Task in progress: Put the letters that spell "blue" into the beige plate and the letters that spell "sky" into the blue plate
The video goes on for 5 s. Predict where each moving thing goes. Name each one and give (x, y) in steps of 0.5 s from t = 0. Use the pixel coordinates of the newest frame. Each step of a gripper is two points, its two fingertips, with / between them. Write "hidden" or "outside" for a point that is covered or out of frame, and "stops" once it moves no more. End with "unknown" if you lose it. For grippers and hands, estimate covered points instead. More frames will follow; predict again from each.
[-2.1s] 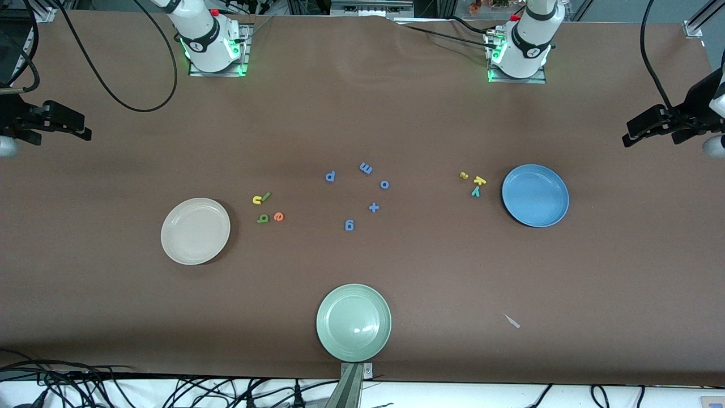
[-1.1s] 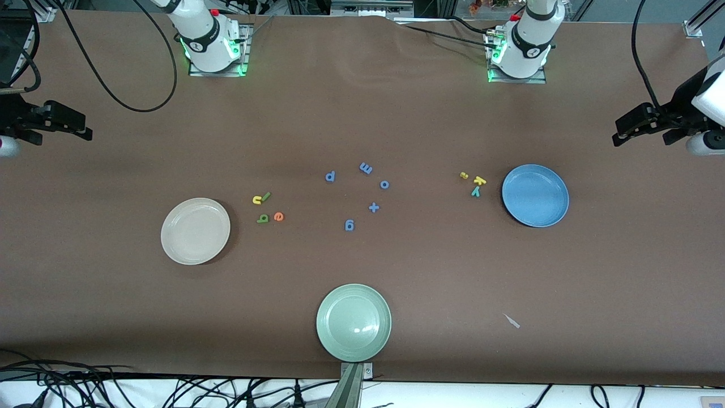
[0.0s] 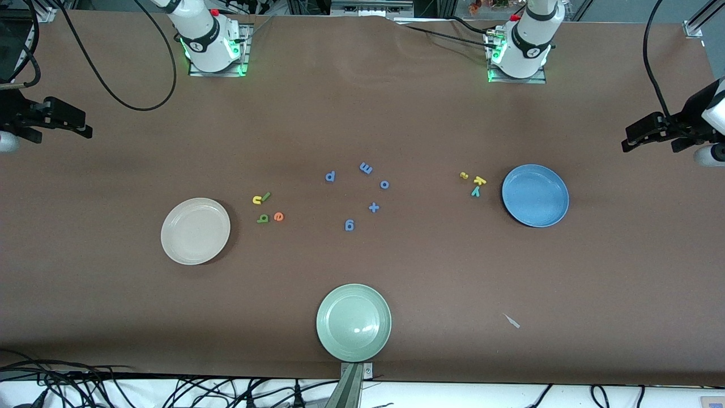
robot's left gripper: (625, 147)/(671, 147) (624, 145)/(670, 145) (624, 145)/(671, 145) (620, 144)/(665, 145) (614, 144)/(659, 145) (572, 160)/(613, 159) (495, 182)/(525, 170) (461, 183)/(479, 167) (459, 181)/(474, 165) (462, 186)/(475, 170) (461, 186)/(470, 174)
robot's right gripper: (44, 139)/(90, 135) (54, 132)/(99, 126) (52, 131)/(98, 126) (51, 131)/(97, 126) (51, 129)/(97, 125) (52, 128)/(97, 124) (52, 128)/(98, 124) (52, 128)/(98, 124) (52, 128)/(98, 124) (62, 136)/(106, 131) (112, 170)/(152, 164)

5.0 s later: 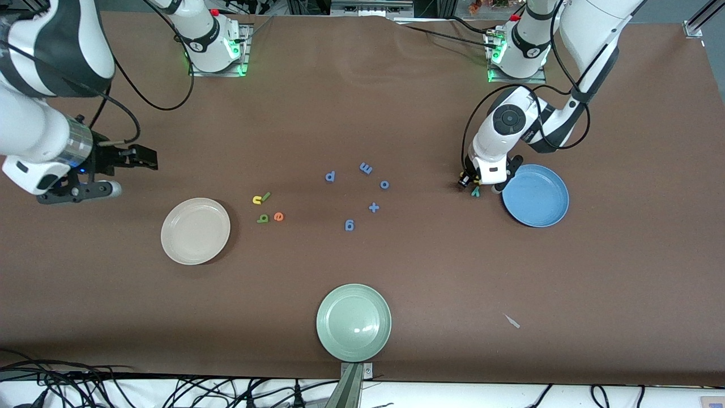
yellow letter s: (463, 175) hidden hidden hidden (518, 178) hidden hidden hidden hidden hidden hidden
robot's left gripper: (461, 185)/(470, 174) (457, 180)/(461, 175) (488, 189)/(490, 187) (525, 191)/(527, 188) (513, 198)/(527, 184) (483, 186)/(498, 169) (476, 184)/(486, 170) (473, 184)/(484, 171) (472, 183)/(482, 171) (474, 181)/(478, 176) (485, 187)/(490, 182)
robot's right gripper: (115, 172)/(155, 166) (159, 189)/(195, 186) (214, 189)/(245, 190) (236, 208)/(266, 209) (242, 215)/(271, 216) (246, 215)/(274, 215) (251, 217)/(270, 218) (247, 216)/(272, 217) (245, 208)/(271, 208) (245, 210)/(271, 210) (246, 215)/(272, 215)

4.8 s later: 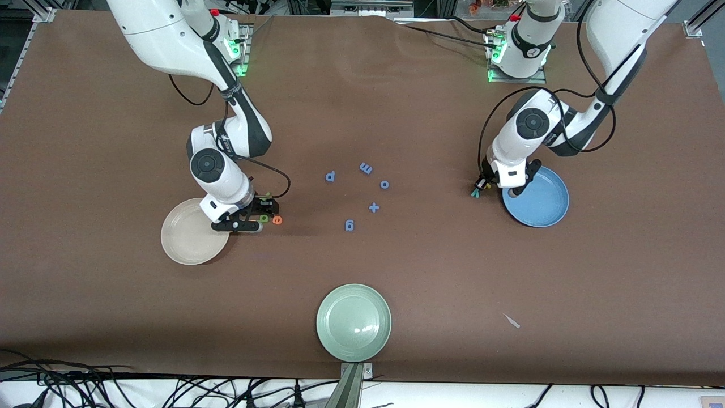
yellow letter k: (486, 185) hidden hidden hidden hidden (532, 190) stops
green letter b: (263, 219) (263, 219) (263, 219) (259, 221) (255, 222) (252, 224) (216, 233) (213, 244) stops
robot's left gripper: (479, 185)/(483, 180) (489, 189)/(493, 183) (518, 188)/(523, 182) (525, 190)/(534, 180) (493, 191)/(510, 177) (476, 190)/(496, 187) (472, 190)/(491, 191) (470, 189)/(487, 190) stops
robot's right gripper: (245, 215)/(271, 215) (246, 215)/(271, 215) (248, 218)/(268, 217) (252, 220)/(265, 220) (251, 222)/(259, 221) (246, 223)/(254, 223) (214, 227)/(223, 226) (194, 226)/(218, 224) (226, 216)/(253, 218) (235, 206)/(260, 210) (245, 200)/(269, 205)

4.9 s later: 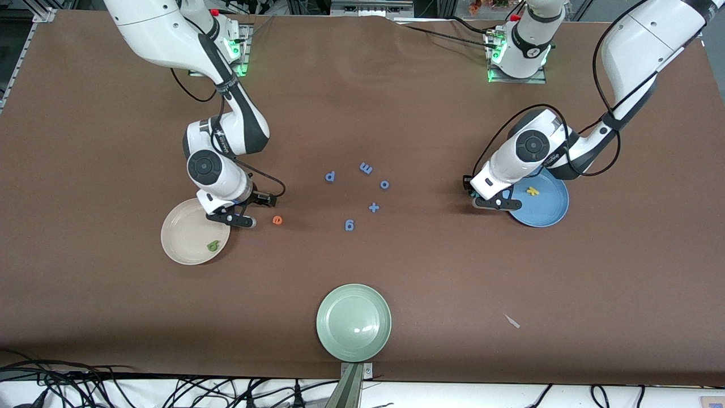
teal letter y: (476, 192) hidden hidden hidden hidden (540, 205) stops
robot's left gripper: (470, 190)/(482, 191) (475, 191)/(479, 192) (484, 198)/(487, 198) (509, 200)/(512, 199) (550, 196)/(553, 196) (538, 190)/(557, 190) (535, 200)/(561, 197) (604, 202)/(640, 192) (670, 190)/(712, 177) (684, 175)/outside (659, 173)/(702, 161)
robot's right gripper: (245, 200)/(269, 205) (245, 199)/(268, 204) (248, 200)/(266, 203) (252, 201)/(262, 203) (248, 202)/(257, 204) (240, 204)/(250, 205) (240, 213)/(250, 215) (231, 211)/(258, 215) (229, 202)/(257, 207) (241, 202)/(266, 209) (245, 202)/(265, 208)

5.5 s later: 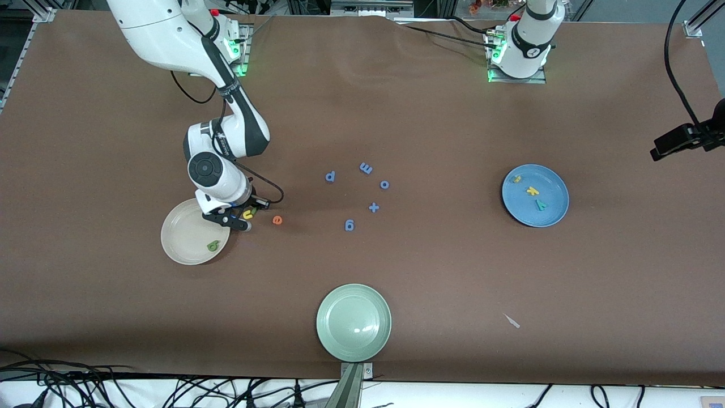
green letter l: (254, 211) (246, 213) (224, 220) (206, 224) hidden hidden hidden hidden hidden hidden (206, 224)
robot's left gripper: (654, 155)/(702, 147) (645, 148)/(688, 142) (619, 135)/(664, 132) (632, 129)/(680, 125) (640, 124)/(688, 120) (640, 124)/(688, 119) (642, 122)/(690, 117) (640, 121)/(688, 117) (639, 121)/(687, 117) (621, 129)/(668, 127) (619, 122)/(665, 120)
robot's right gripper: (251, 204)/(260, 207) (252, 206)/(255, 207) (214, 215)/(217, 215) (198, 212)/(221, 216) (235, 206)/(259, 213) (237, 208)/(258, 214) (240, 210)/(256, 215) (239, 213)/(255, 218) (243, 215)/(252, 218) (236, 216)/(246, 219) (196, 221)/(206, 223)

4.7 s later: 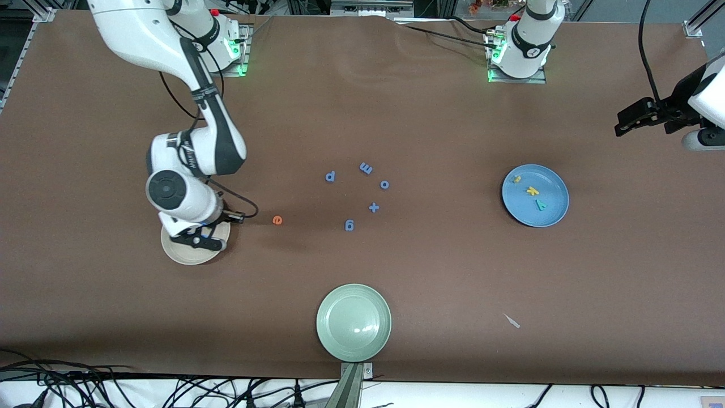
orange letter e: (278, 220) (278, 220) (278, 220) (278, 220) (278, 220) (278, 220) (278, 220) hidden hidden (199, 228) (199, 228)
robot's right gripper: (225, 218)/(235, 220) (196, 221)/(206, 222) (206, 217)/(228, 222) (233, 215)/(255, 222) (263, 215)/(284, 223) (268, 216)/(288, 223) (274, 219)/(282, 222) (258, 220)/(267, 223) (199, 222)/(208, 223) (179, 221)/(202, 222) (159, 221)/(195, 222)

